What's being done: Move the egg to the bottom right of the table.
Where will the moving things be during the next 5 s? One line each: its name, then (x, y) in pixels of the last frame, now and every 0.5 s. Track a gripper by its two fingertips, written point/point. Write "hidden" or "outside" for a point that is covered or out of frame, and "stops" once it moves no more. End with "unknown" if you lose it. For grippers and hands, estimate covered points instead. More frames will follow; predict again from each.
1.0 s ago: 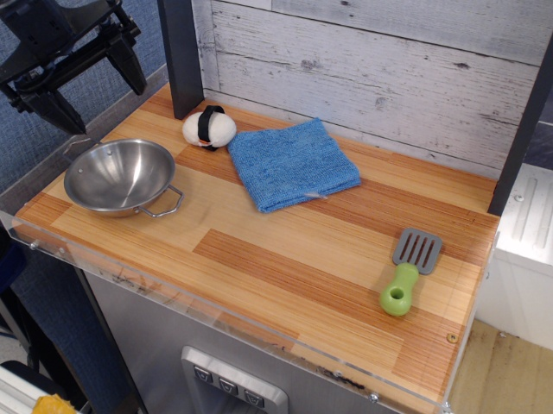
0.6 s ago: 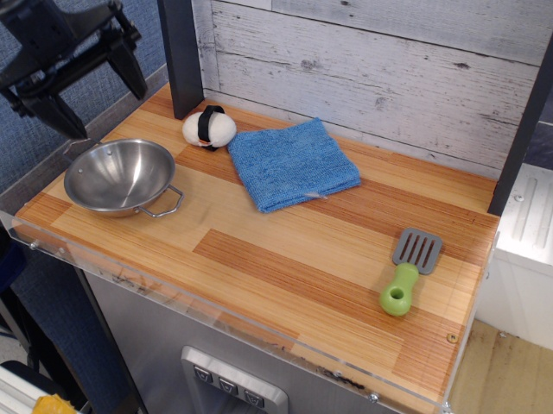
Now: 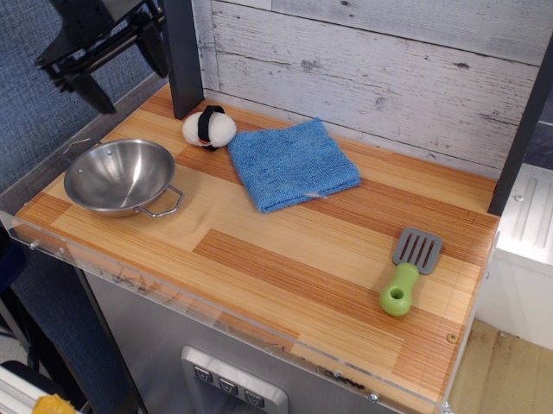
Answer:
white egg-shaped sushi toy with black band: (209, 128) (209, 128) (209, 128) (208, 128) (206, 128) (198, 133) (197, 133) (187, 73) (207, 68) (229, 129) (243, 200)
black robot gripper: (111, 112)/(164, 75) (132, 101)/(179, 67) (166, 107)/(210, 76) (175, 124)/(220, 97) (185, 141)/(230, 118) (175, 145)/(215, 126) (180, 144)/(210, 129) (167, 84)/(199, 68) (187, 80)/(224, 63) (205, 137)/(249, 123) (219, 204)/(265, 193)

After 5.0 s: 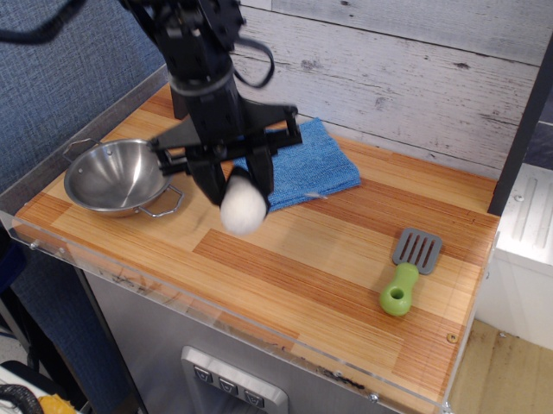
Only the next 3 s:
white egg-shaped sushi toy with black band: (243, 200) (258, 234) (264, 256) (267, 270) (278, 277) stops
black robot gripper: (219, 204)/(265, 193) (235, 236)/(281, 230) (241, 256)/(287, 254) (235, 265)/(294, 262) (229, 263)/(302, 260) (241, 203)/(315, 190) (247, 165)/(323, 146)

